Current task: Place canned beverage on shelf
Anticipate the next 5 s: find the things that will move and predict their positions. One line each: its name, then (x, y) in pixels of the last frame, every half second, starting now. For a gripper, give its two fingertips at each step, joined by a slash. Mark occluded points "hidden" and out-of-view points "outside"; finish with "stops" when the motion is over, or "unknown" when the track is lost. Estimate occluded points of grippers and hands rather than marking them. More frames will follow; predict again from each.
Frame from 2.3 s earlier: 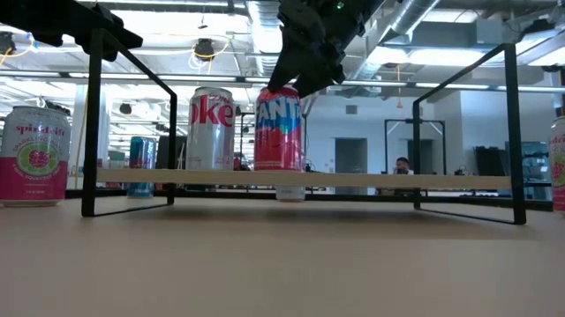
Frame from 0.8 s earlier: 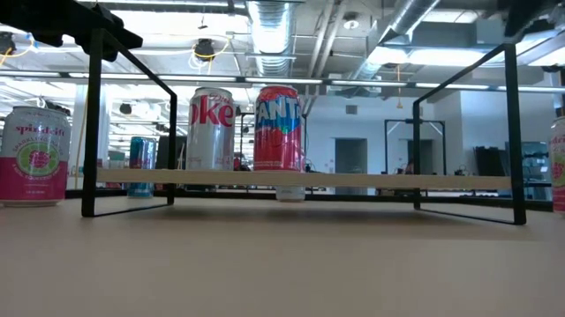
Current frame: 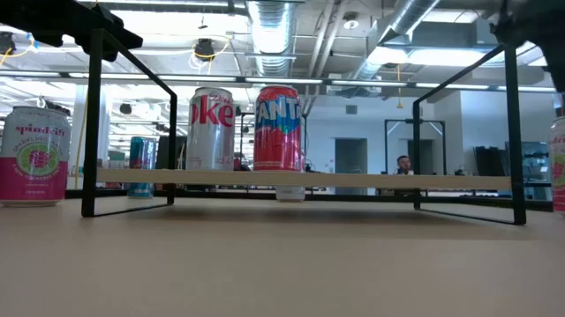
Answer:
pink and white Spindrift can: (563, 166) (563, 166) (563, 166) (563, 166) (563, 171) (494, 123) (439, 122) (384, 121) (359, 106) (349, 102) (349, 123)
robot's right gripper: outside outside outside outside outside (489, 86)/(510, 89) (416, 73)/(432, 72) (374, 90)/(386, 92) (356, 66)/(360, 78) (350, 58)/(348, 73) (349, 74)/(343, 86)

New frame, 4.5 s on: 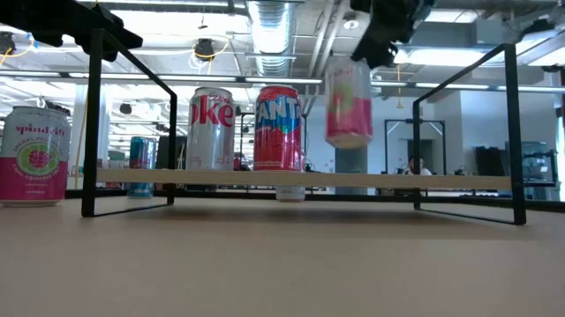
pink and white Spindrift can: (349, 102) (349, 123) (349, 131) (348, 131) (349, 131) (350, 131) (350, 131) (350, 131) (348, 131) (344, 131) (341, 132)
robot's right gripper: (350, 58)/(348, 73) (349, 74)/(343, 86) (347, 91)/(340, 101) (354, 90)/(351, 103) (354, 80)/(351, 97) (345, 66)/(357, 84) (340, 87)/(354, 98) (341, 90)/(354, 100) (345, 89)/(350, 97) (344, 92)/(341, 100) (344, 97)/(338, 103)

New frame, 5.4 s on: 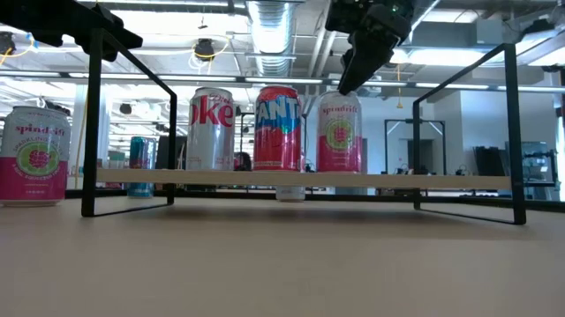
robot's right gripper: (344, 95)/(338, 102) (345, 95)/(340, 103) (341, 72)/(336, 83) (379, 71)/(368, 87) (408, 72)/(397, 83) (374, 88)/(374, 89) (365, 98)/(364, 98) (387, 49)/(387, 49) outside outside outside

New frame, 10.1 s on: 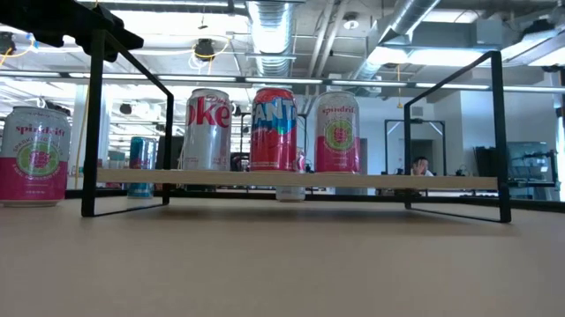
blue Red Bull can: hidden hidden hidden hidden hidden hidden hidden hidden (563, 92) (417, 44) (402, 79)
robot's right gripper: outside outside outside outside outside outside outside outside outside outside/(433, 14) (423, 39)/(407, 53)

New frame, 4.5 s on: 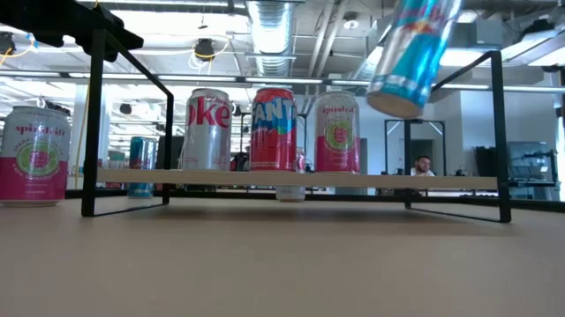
blue Red Bull can: (417, 44) (402, 79) (403, 92) (396, 100) (394, 115) (399, 129) stops
robot's right gripper: outside/(433, 14) (423, 39)/(407, 53) (423, 56)/(405, 65) (411, 70)/(395, 76) (406, 77)/(388, 83) (413, 97)/(394, 103) (412, 100)/(393, 107) (414, 100)/(391, 110) (414, 94)/(391, 105) (372, 37)/(361, 51) outside/(386, 7)

